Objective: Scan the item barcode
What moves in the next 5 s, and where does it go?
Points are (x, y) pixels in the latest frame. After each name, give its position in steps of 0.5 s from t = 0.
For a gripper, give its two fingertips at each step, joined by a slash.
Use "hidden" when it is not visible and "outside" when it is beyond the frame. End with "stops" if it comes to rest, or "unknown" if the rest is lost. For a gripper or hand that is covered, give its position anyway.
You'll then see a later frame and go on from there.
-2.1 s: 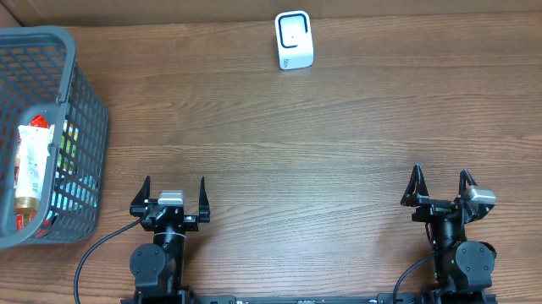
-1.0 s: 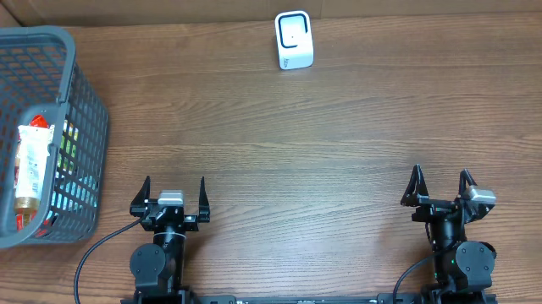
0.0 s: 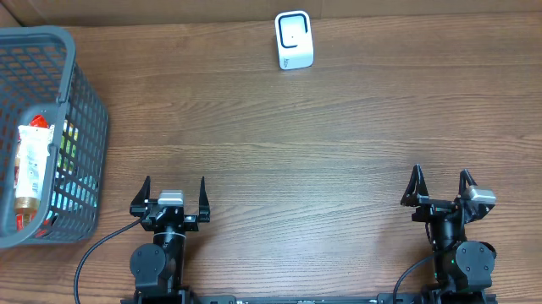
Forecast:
robot's left gripper: (153, 177)/(200, 179) (147, 175)/(196, 176) (142, 164)/(192, 166) (139, 140)/(192, 145) (152, 107)/(202, 116) (174, 81)/(217, 85) (59, 90)/(96, 60) outside outside/(23, 145) (14, 183)/(44, 163) (37, 169)/(38, 169)

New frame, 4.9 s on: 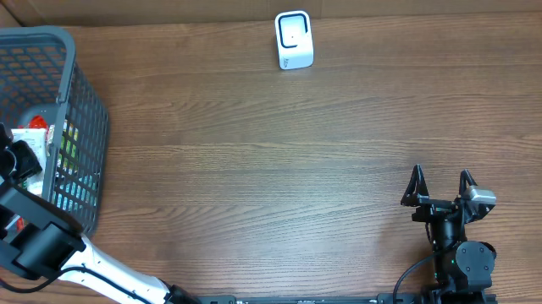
white tube with gold cap: (29, 172) (31, 158) (5, 74) (127, 91) (250, 108) (281, 128) (289, 148) (294, 160) stops
robot's left gripper: (34, 171)/(36, 170) (38, 150)/(38, 150) outside (137, 62)/(137, 62) (262, 101)/(262, 101) (278, 142)/(279, 142) (281, 157)/(295, 153) (269, 113)/(287, 110) (139, 51)/(163, 40) outside (4, 155)/(23, 134)

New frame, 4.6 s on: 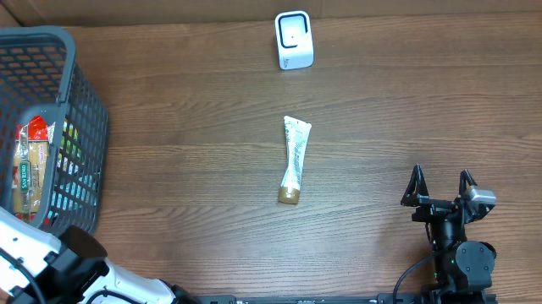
green pouch: (65, 149) (65, 149) (57, 135) (36, 99) (14, 64) (60, 81) (121, 127) (182, 173) (206, 191) (211, 185) (240, 156)
robot's left gripper: outside (18, 161)/(37, 142) (59, 173)/(76, 159) (64, 167)/(69, 163) outside (89, 27)/(101, 23) (197, 71)/(211, 69) (192, 135)/(215, 131) (197, 179)/(226, 173) (208, 196)/(215, 195) (239, 160)/(241, 160)

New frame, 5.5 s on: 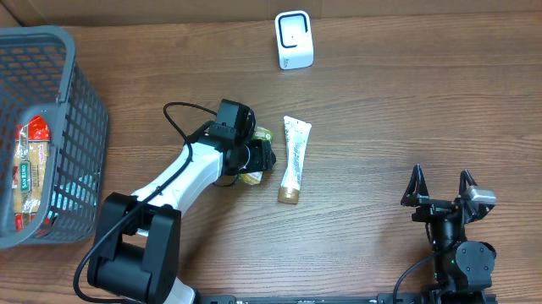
spaghetti pack with red ends: (31, 174) (31, 174) (31, 174) (31, 174) (31, 174) (31, 174) (31, 174) (31, 174) (31, 174) (31, 174) (23, 165)
robot's left gripper: (249, 164)/(272, 160) (246, 118)/(272, 116) (244, 119)/(271, 118) (222, 104)/(249, 102) (158, 49)/(197, 44) (67, 60)/(116, 40) (49, 71)/(97, 46) outside outside/(22, 137) (14, 178)/(53, 160) (24, 179)/(45, 170)

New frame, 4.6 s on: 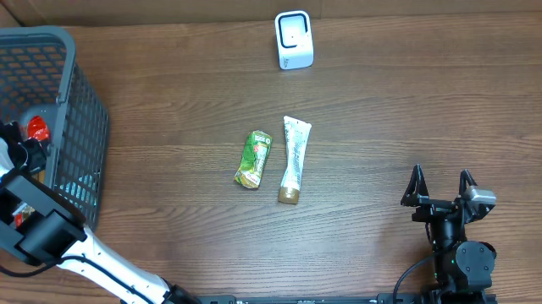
spaghetti pack with red ends: (31, 174) (21, 162) (11, 149) (2, 137) (91, 89) (157, 90) (194, 121) (230, 152) stops
robot's left gripper: (16, 180)/(54, 163) (31, 176)/(37, 173) (26, 169)/(29, 168) outside (86, 36)/(90, 35) (199, 99)/(201, 99) (224, 141)/(228, 140) (220, 125)/(237, 122) (118, 72)/(152, 63) outside/(11, 123) (37, 193)/(55, 153)

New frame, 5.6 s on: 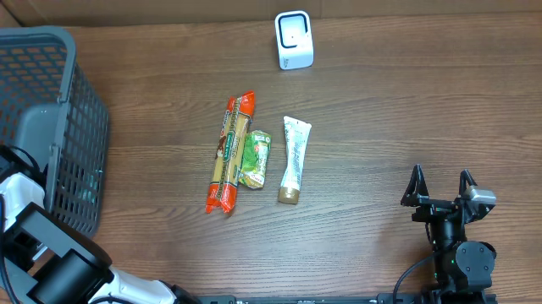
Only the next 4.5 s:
green pouch: (255, 160) (255, 160) (255, 160) (255, 160) (255, 160) (255, 160) (257, 160) (275, 165) stops
spaghetti pack with red ends: (230, 152) (230, 152) (230, 152) (230, 152) (230, 152) (230, 152) (233, 153) (252, 157) stops
teal packet: (74, 188) (72, 187) (3, 116) (123, 86) (201, 89) (209, 133) (208, 149) (221, 156) stops
robot's left gripper: (66, 206)/(81, 173) (71, 187)/(72, 186) outside (117, 39)/(118, 38) (212, 88)/(213, 88) (206, 133)/(207, 133) (206, 148)/(214, 150) (214, 155)/(239, 159) (210, 119)/(240, 122) (196, 93)/(231, 95)

